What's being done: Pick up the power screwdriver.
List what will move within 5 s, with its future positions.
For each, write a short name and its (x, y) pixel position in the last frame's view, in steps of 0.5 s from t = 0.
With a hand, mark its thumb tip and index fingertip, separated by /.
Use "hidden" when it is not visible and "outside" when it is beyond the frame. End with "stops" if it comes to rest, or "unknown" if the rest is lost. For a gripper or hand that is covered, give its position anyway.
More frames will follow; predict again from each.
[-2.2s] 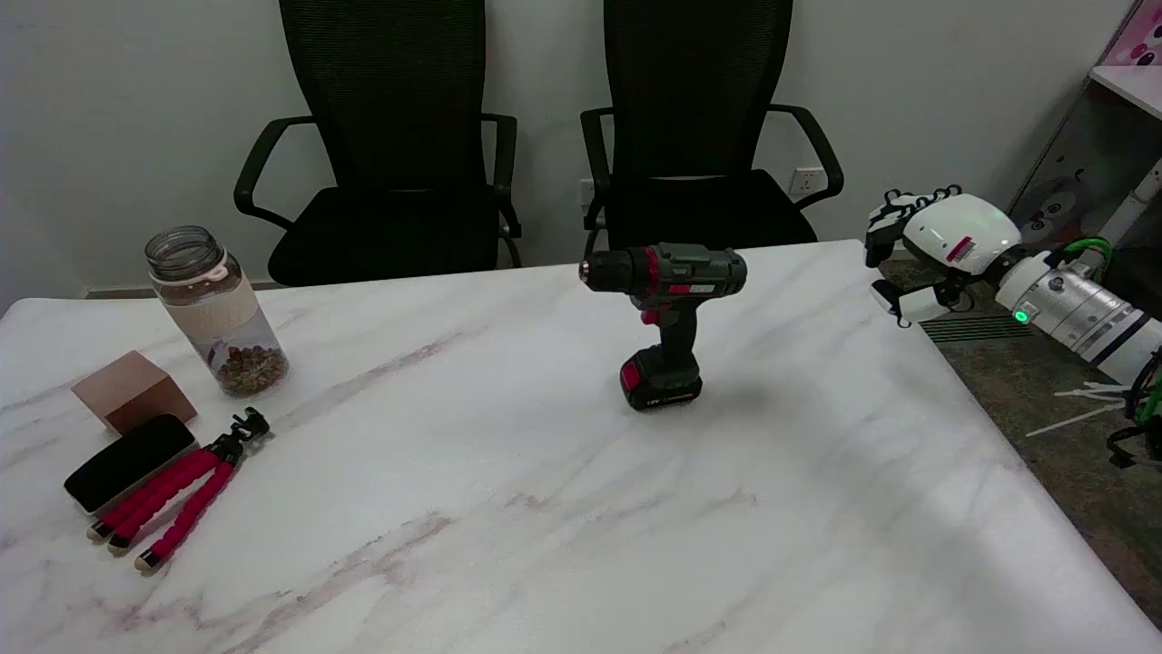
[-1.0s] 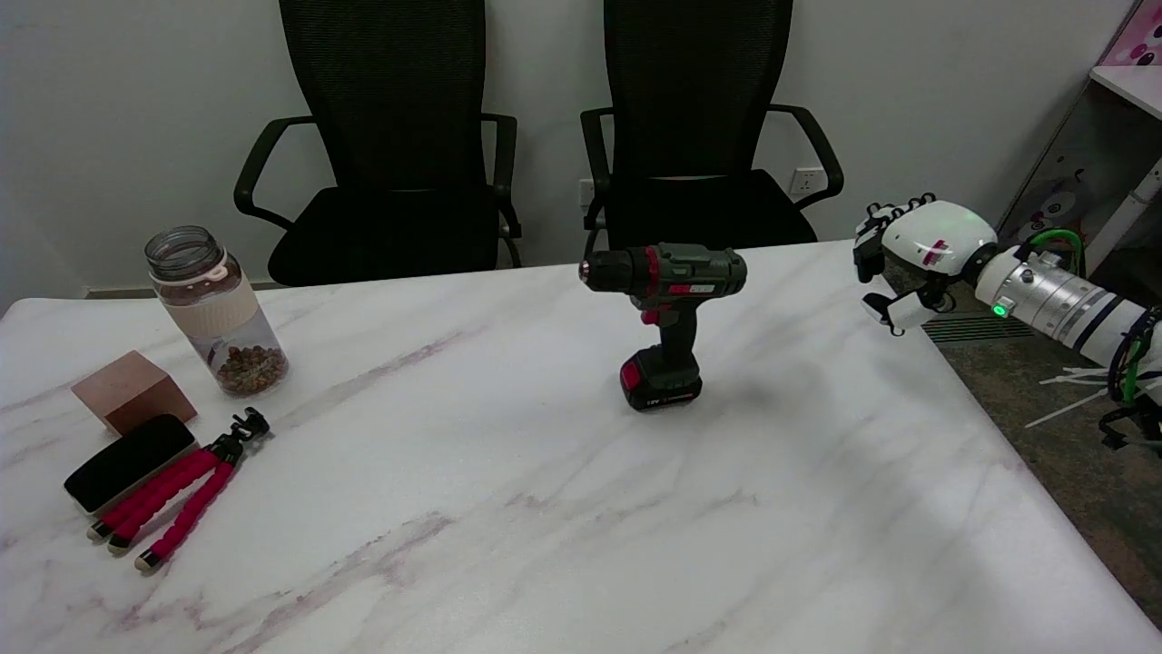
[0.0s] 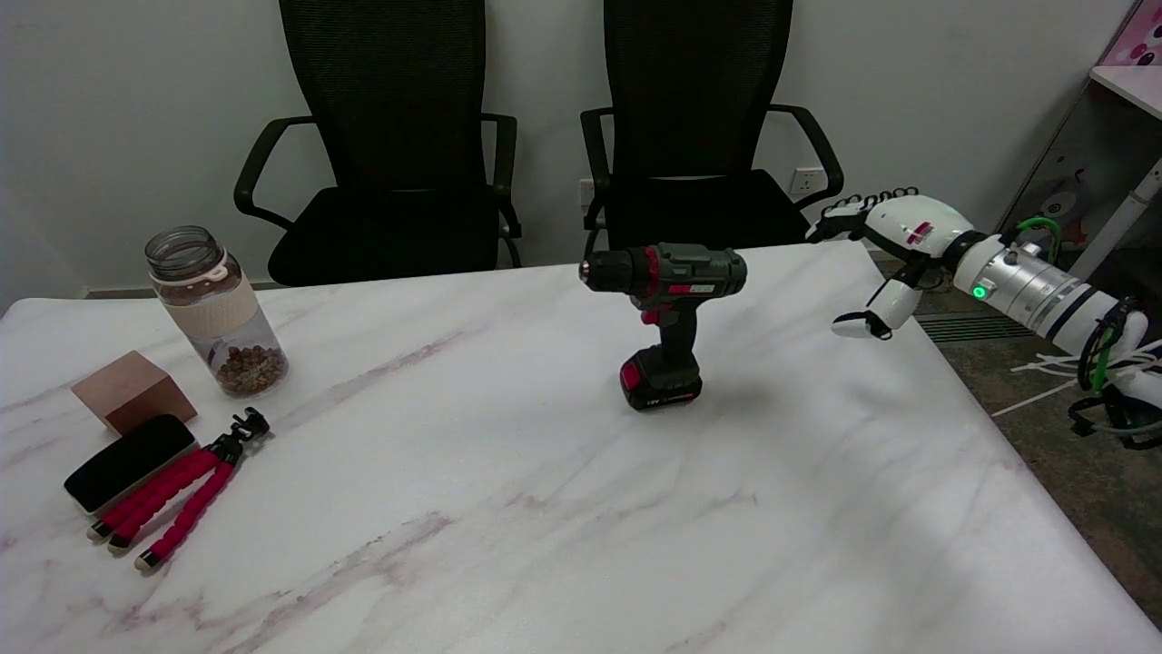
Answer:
white five-fingered robot hand: (833, 327)/(808, 238) (832, 327)/(802, 226) (825, 331)/(794, 232) (810, 339)/(779, 247) (782, 349)/(750, 264) (753, 352)/(721, 268) (727, 354)/(697, 272) (701, 354)/(674, 278) (679, 352)/(657, 283) (661, 349)/(645, 289) (652, 347)/(635, 300)

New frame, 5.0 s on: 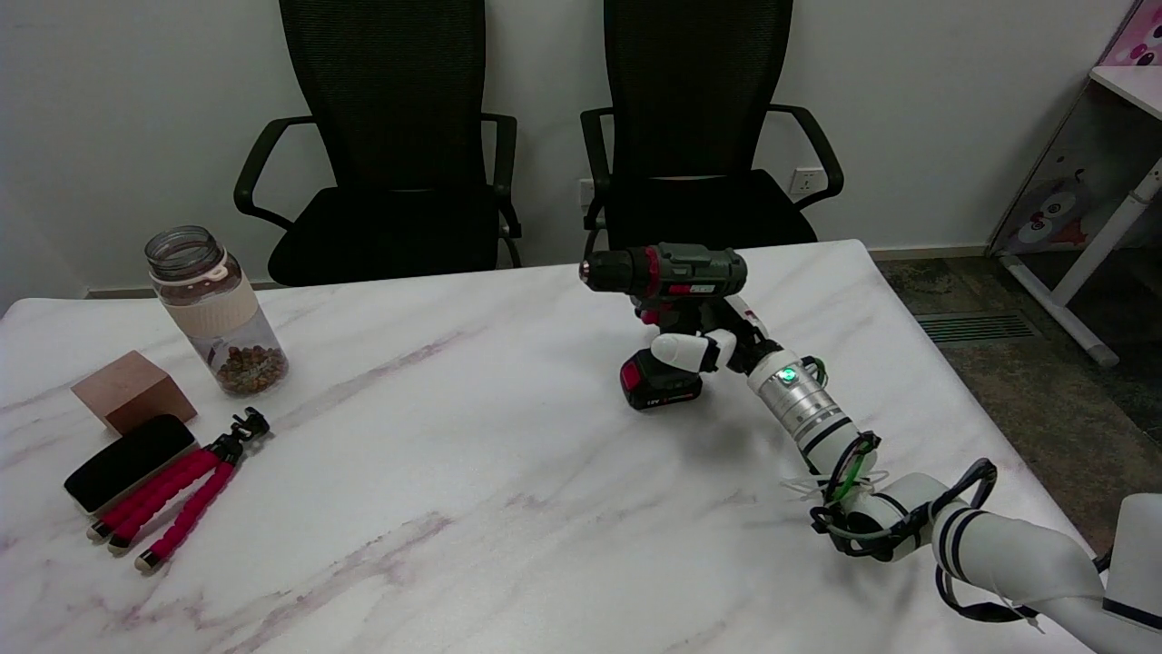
white five-fingered robot hand: (652, 347)/(635, 300) (646, 343)/(626, 307) (635, 335)/(622, 301) (631, 326)/(630, 303) (631, 326)/(615, 297) (635, 322)/(614, 303) (639, 318)/(613, 308) (642, 313)/(612, 311) (636, 308)/(614, 304) (631, 303)/(616, 297) (625, 298)/(616, 291)

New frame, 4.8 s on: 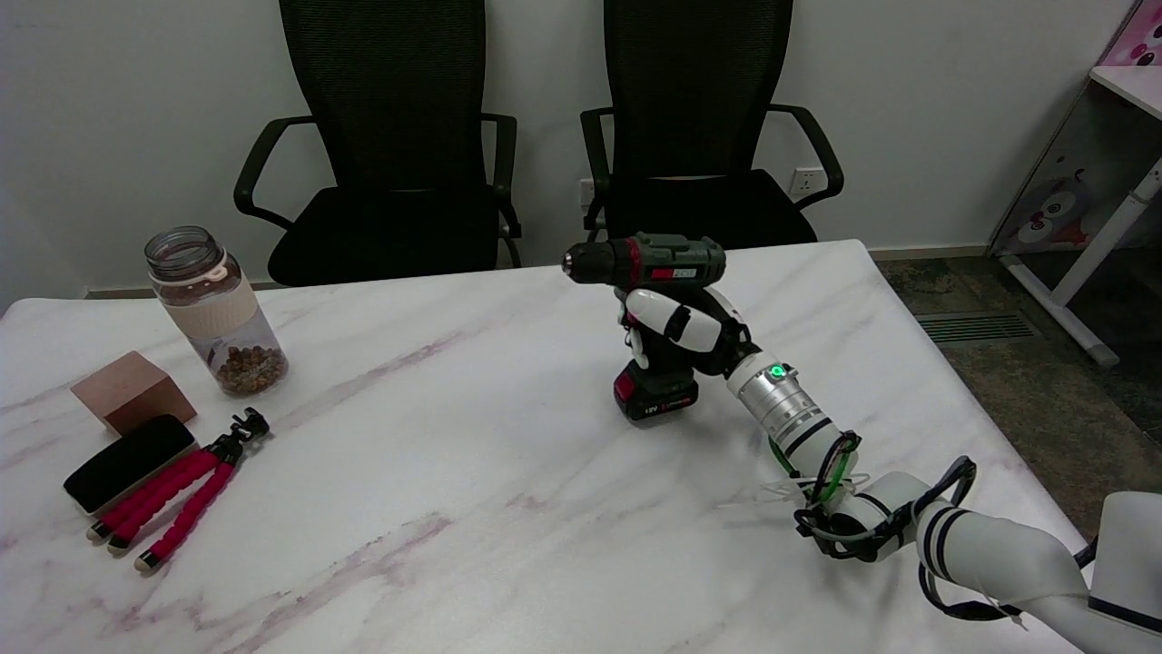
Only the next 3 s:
dark green and red power screwdriver: (650, 323) (645, 322) (640, 308) (636, 265) (632, 207) (637, 129) (639, 100)
white five-fingered robot hand: (628, 300)/(617, 292) (621, 296)/(613, 288) (613, 281)/(611, 272) (606, 238)/(605, 229) (599, 180)/(597, 171) (603, 102)/(601, 93) (606, 69)/(601, 65)

